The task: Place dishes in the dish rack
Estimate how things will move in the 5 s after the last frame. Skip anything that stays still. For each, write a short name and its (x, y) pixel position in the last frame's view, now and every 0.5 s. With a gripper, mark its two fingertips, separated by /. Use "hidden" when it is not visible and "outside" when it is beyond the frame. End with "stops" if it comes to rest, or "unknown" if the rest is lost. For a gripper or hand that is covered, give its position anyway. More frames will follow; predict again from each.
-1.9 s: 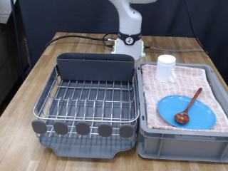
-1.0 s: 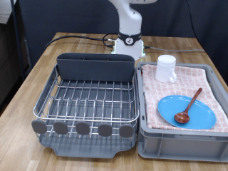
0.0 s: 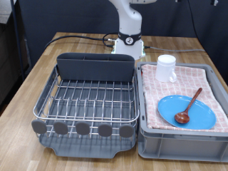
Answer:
gripper: (181, 3)/(211, 6) (180, 30)/(209, 36) (177, 45)/(203, 53) (186, 60)/(214, 68) (194, 70)/(222, 79) (190, 77)/(217, 86) (184, 85)/(210, 94) (183, 91)/(208, 99) (180, 95)/(205, 104) (179, 98)/(203, 107) (186, 102)/(194, 105)

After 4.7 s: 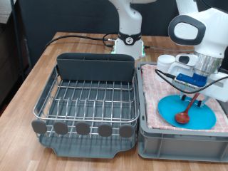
brown wooden spoon: (188, 107) (188, 101) (188, 95) (178, 79) (169, 69) (151, 61) (139, 51) (130, 47) (122, 43) (116, 44) (116, 44)
gripper: (184, 100)/(197, 105) (188, 103)/(191, 104) (189, 94)/(192, 95) (183, 75)/(185, 76) (176, 65)/(179, 66) (161, 58)/(162, 60) (144, 50)/(145, 52) (132, 41)/(133, 42) (127, 41)/(128, 43) (120, 45)/(121, 46) (120, 45)/(121, 46)

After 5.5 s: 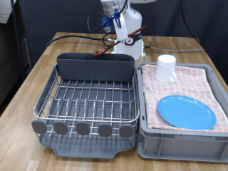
brown wooden spoon: (118, 42) (116, 42) (113, 44) (111, 46) (108, 48) (106, 52) (105, 62) stops
gripper: (122, 41)/(123, 42) (120, 40)/(121, 41) (117, 43)/(118, 44) (115, 46)/(115, 47) (112, 47)/(112, 48) (109, 49)/(109, 50) (99, 48)/(100, 53) (102, 47)/(103, 51) (118, 36)/(125, 46) (140, 28)/(157, 36) (143, 31)/(164, 37)

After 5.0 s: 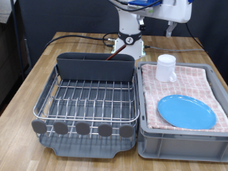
blue plate: (187, 112) (187, 112) (187, 112) (187, 112) (187, 112) (187, 112) (187, 112) (189, 113) (194, 113) (201, 113) (202, 111)
gripper: (143, 31)/(164, 37) (154, 39)/(178, 46) (162, 62)/(186, 68) (163, 77)/(186, 81) (160, 87)/(181, 90) (158, 92)/(180, 95) (160, 97)/(182, 100) (164, 101)/(186, 103) (165, 103)/(188, 105) (174, 104)/(181, 104) (176, 101)/(177, 101)

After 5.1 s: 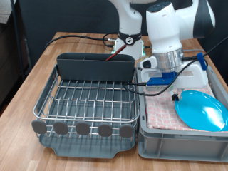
blue plate: (202, 111) (196, 107) (177, 87) (147, 66) (134, 63) (114, 62) (92, 62) (85, 60) (79, 58) (71, 54) (65, 56)
gripper: (176, 100)/(177, 100) (174, 91)/(174, 91) (160, 67)/(161, 67) (135, 43)/(135, 43) (121, 38)/(121, 39) (103, 37)/(104, 38) (78, 40)/(79, 40) (69, 41)/(70, 41) (65, 37)/(65, 38) (57, 31)/(58, 31) (52, 31)/(52, 32)

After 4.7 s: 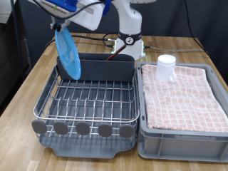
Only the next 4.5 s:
blue plate: (68, 53) (63, 59) (65, 63) (67, 68) (67, 75) (68, 82) (68, 88) (68, 90) (67, 91) (66, 92)
gripper: (55, 30)/(55, 30) (52, 36)/(53, 36) (54, 42)/(55, 42) (56, 43)/(56, 44) (59, 51)/(59, 51) (61, 62)/(62, 62) (62, 67)/(62, 68) (62, 72)/(63, 72) (62, 72)/(62, 72) (58, 71)/(70, 74)

